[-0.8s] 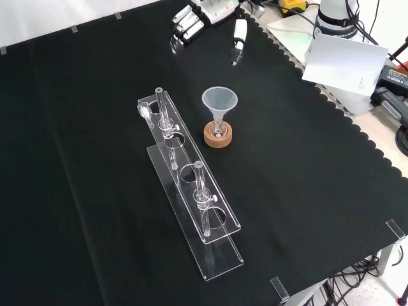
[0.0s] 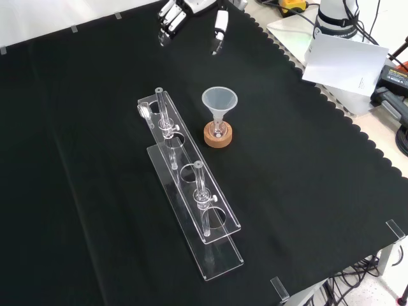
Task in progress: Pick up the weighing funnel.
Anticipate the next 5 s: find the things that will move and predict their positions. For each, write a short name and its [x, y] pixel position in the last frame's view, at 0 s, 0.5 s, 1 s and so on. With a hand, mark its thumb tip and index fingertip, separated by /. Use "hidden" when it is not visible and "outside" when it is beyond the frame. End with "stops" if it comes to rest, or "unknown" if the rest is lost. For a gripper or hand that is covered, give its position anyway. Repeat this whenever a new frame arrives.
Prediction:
white five-fingered robot hand: [214, 54]/[163, 45] [192, 60]/[147, 53] [184, 74]/[141, 70] [176, 88]/[135, 87] [171, 98]/[131, 100] [169, 102]/[130, 105] [168, 107]/[129, 110] [166, 109]/[130, 113] [164, 110]/[132, 114] stops

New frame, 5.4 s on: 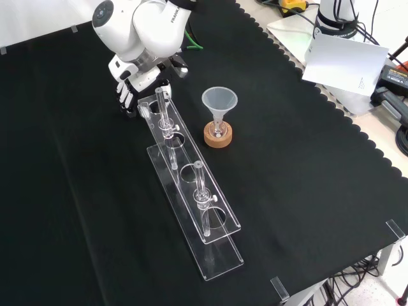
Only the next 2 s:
small glass weighing funnel: [146, 113] [148, 114] [145, 107] [148, 91] [153, 75]
white five-fingered robot hand: [162, 112]/[133, 116] [158, 110]/[137, 114] [156, 102]/[135, 104] [159, 89]/[136, 87] [164, 78]/[140, 73]

